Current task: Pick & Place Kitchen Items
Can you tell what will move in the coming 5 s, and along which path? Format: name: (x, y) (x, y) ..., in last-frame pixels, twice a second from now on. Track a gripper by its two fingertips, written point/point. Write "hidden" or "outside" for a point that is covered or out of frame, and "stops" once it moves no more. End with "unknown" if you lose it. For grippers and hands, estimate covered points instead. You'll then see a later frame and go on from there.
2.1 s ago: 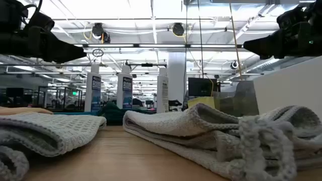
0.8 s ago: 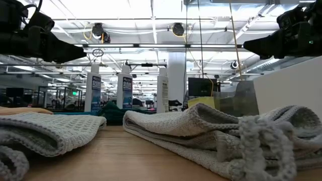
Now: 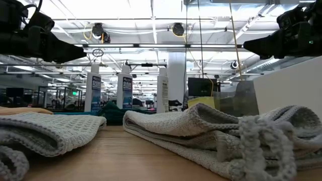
robot's left gripper: (87, 53)/(83, 49) (87, 53)/(83, 49) (87, 53)/(83, 49) (87, 53)/(83, 49) (87, 53)/(83, 49) (87, 53)/(83, 49) (87, 53)/(83, 49) (87, 53)/(83, 50) (87, 52)/(83, 40) (80, 63)/(83, 49) (67, 96)/(76, 89)

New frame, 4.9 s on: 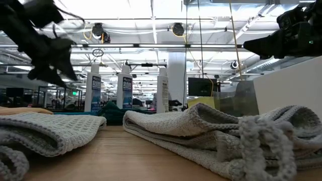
dark blue sponge: (66, 116) (66, 116) (71, 110) (92, 83) (116, 64) (144, 57) (165, 49) (165, 49) (164, 49) (163, 51) (175, 52)
robot's left gripper: (69, 90)/(78, 82) (59, 115)/(70, 113) (64, 118)/(66, 117) (90, 81)/(90, 80) (112, 47)/(112, 46) (143, 36)/(143, 36) (160, 39)/(160, 39) stops
robot's right gripper: (246, 49)/(244, 51) (246, 50)/(244, 51) (246, 50)/(244, 51) (246, 50)/(244, 51) (246, 49)/(244, 51) (247, 28)/(245, 31) (243, 34)/(242, 37) (228, 25)/(223, 36) (168, 21)/(167, 38) (162, 36)/(162, 46) (163, 45)/(163, 46)

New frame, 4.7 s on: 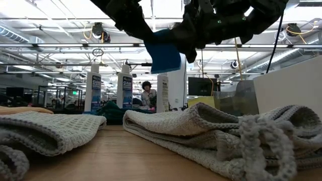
dark blue sponge: (163, 51) (184, 52) (205, 53) (227, 66) (243, 88) (246, 92) (244, 95) (241, 99) (238, 101) stops
robot's left gripper: (158, 41)/(158, 41) (160, 39)/(161, 37) stops
robot's right gripper: (162, 42)/(162, 47) (167, 44)/(167, 44) (191, 40)/(191, 40) (230, 62)/(230, 62) (247, 81)/(247, 81) (243, 83)/(241, 85) (241, 84)/(237, 85) (238, 79)/(233, 80) (232, 68)/(227, 71) (228, 74)/(228, 74) (226, 89)/(226, 89)

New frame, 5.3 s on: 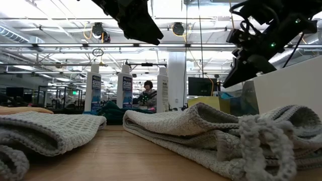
robot's left gripper: (159, 42)/(162, 36) (159, 43)/(162, 37) (159, 43)/(162, 37) (132, 60)/(137, 60) (109, 94)/(116, 95) (104, 105)/(112, 105) (101, 110)/(107, 109) (99, 112)/(103, 111) (105, 106)/(111, 107) (101, 118)/(102, 118) (100, 114)/(100, 114)
robot's right gripper: (226, 84)/(226, 84) (240, 103)/(240, 103) (245, 107)/(245, 107) (236, 90)/(236, 90) (231, 79)/(231, 79) stops

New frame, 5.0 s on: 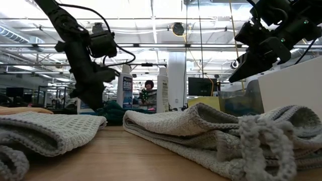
light blue sponge: (89, 116) (88, 116) (88, 116) (89, 114) (94, 110) (121, 79) (137, 68) (146, 70) (151, 73) (154, 73) (169, 62)
white bottle with blue label: (87, 94) (85, 109) (85, 112) (85, 112) hidden (85, 112) stops
robot's left gripper: (100, 114)/(100, 114) (105, 105)/(104, 106) (98, 107)/(94, 111) (94, 116)/(92, 120) (94, 118)/(94, 119) (120, 81)/(120, 81) (139, 70)/(139, 70) (148, 81)/(148, 81) (148, 80)/(148, 80) (150, 84)/(150, 84) (150, 84)/(150, 83)
robot's right gripper: (231, 79)/(231, 79) (231, 79)/(231, 79) (231, 79)/(231, 79) (231, 79)/(231, 79) (231, 79)/(231, 79) (223, 69)/(223, 69) (211, 42)/(208, 44) (180, 51)/(177, 47) (169, 68)/(167, 63) (166, 73)/(165, 68) (165, 69)/(165, 69)

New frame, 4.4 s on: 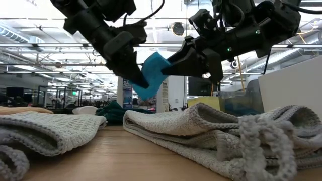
light blue sponge: (151, 75) (166, 64) (180, 54) (198, 47) (225, 58) (246, 77) (243, 90) (238, 84) (238, 90) (239, 93) (240, 94)
robot's left gripper: (149, 85)/(149, 85) (150, 84)/(150, 84) (140, 64)/(141, 57) (115, 25)/(111, 13) (96, 27)/(93, 17) (94, 35)/(93, 26) stops
robot's right gripper: (166, 73)/(165, 68) (165, 69)/(165, 68) (176, 51)/(176, 51) (213, 37)/(213, 37) (245, 42)/(245, 42) (254, 67)/(254, 67) (250, 77)/(250, 77) (245, 73)/(245, 73) (244, 77)/(244, 77) (244, 80)/(244, 80) (244, 80)/(243, 80)

